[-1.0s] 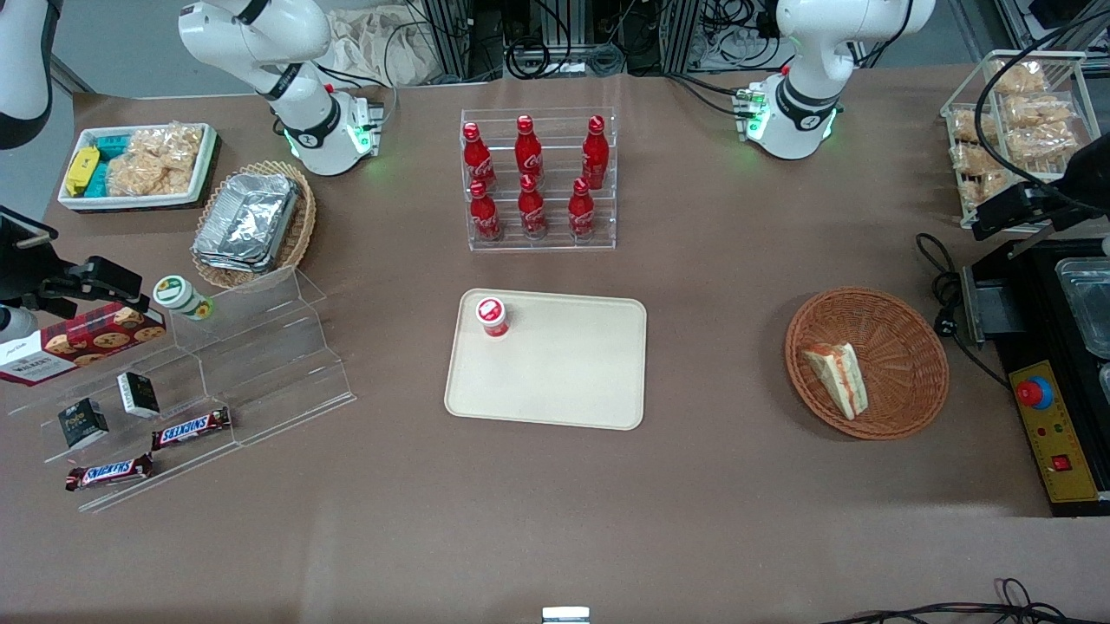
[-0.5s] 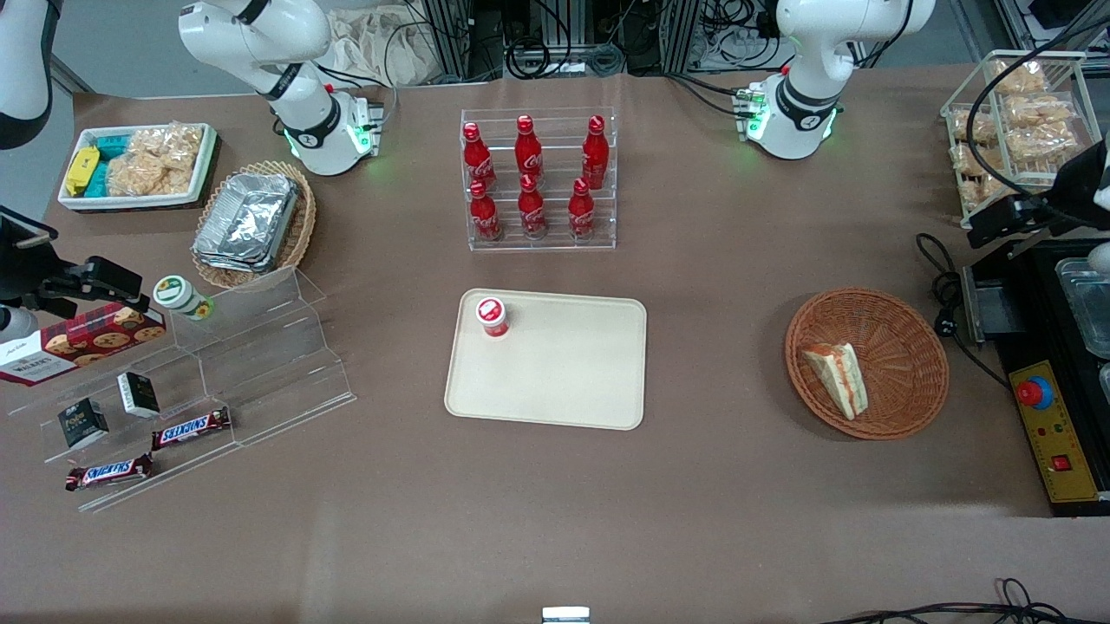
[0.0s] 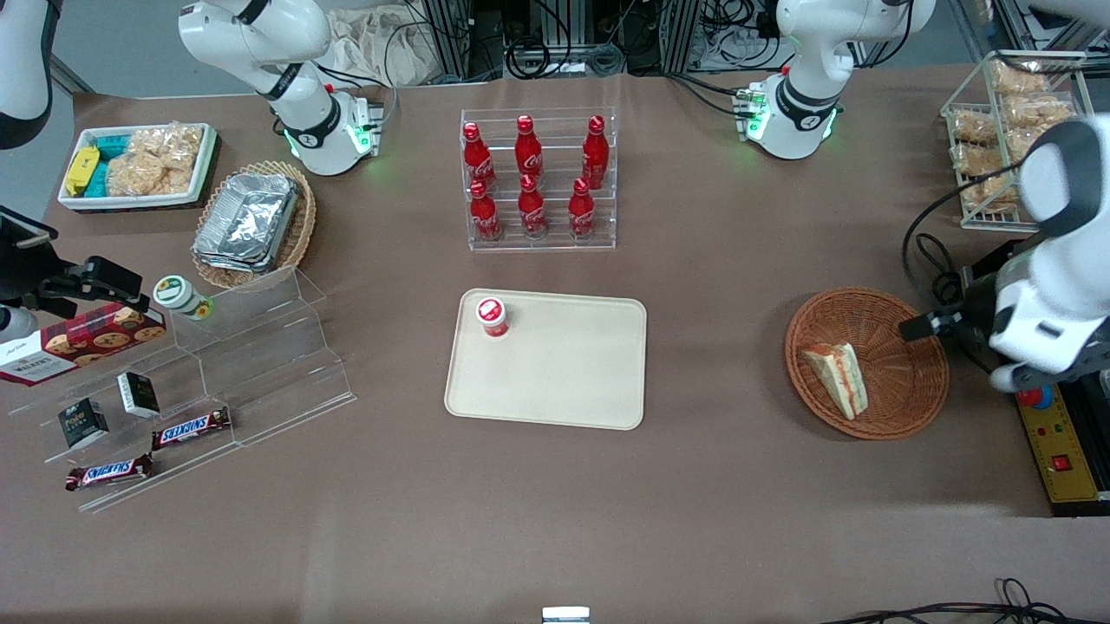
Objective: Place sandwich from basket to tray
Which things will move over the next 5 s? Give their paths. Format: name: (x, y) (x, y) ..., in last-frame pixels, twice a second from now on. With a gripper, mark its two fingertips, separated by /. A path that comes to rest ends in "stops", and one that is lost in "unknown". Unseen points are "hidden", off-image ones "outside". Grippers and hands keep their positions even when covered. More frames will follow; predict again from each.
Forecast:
wrapped triangular sandwich: (838, 376) (838, 376) (838, 376) (841, 377) (877, 349) (834, 321) (724, 302) (633, 310) (617, 348) (604, 380) (604, 380)
gripper: (905, 345)/(961, 328) (837, 384)/(884, 366) (819, 385)/(859, 368) (832, 382)/(850, 374) (878, 358)/(889, 355) (900, 262)/(911, 259) (728, 193)/(739, 190) (614, 308)/(622, 304) (596, 363)/(603, 359) (596, 378)/(612, 371) (588, 390)/(633, 362)

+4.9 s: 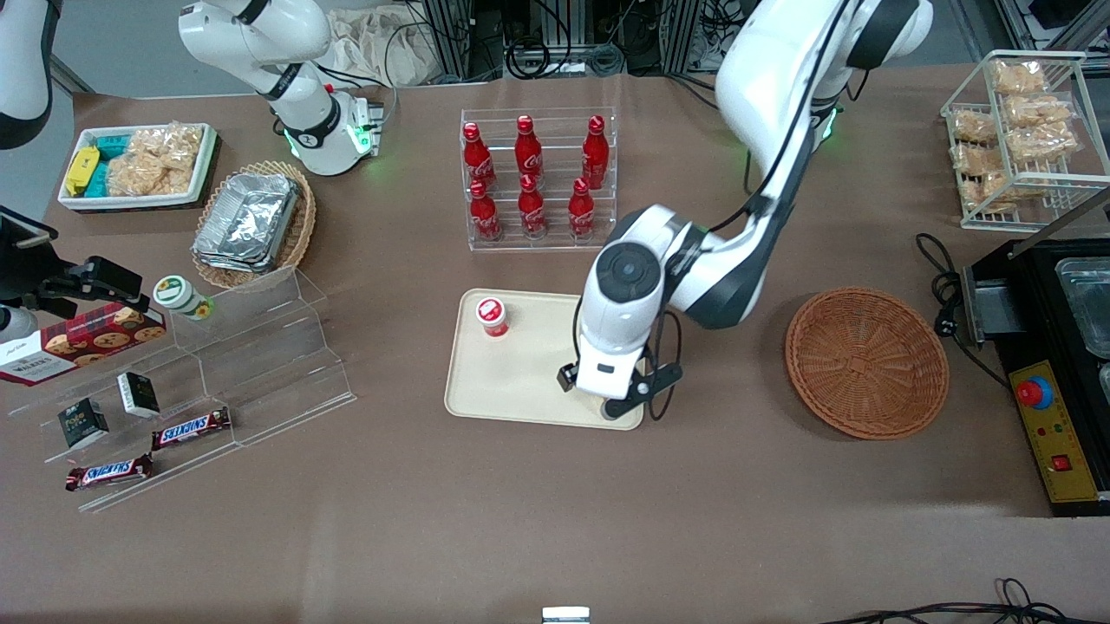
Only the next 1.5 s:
gripper: (583, 392)/(624, 368) (706, 364)/(753, 325) (853, 346)/(909, 317) (946, 301)/(1013, 286)

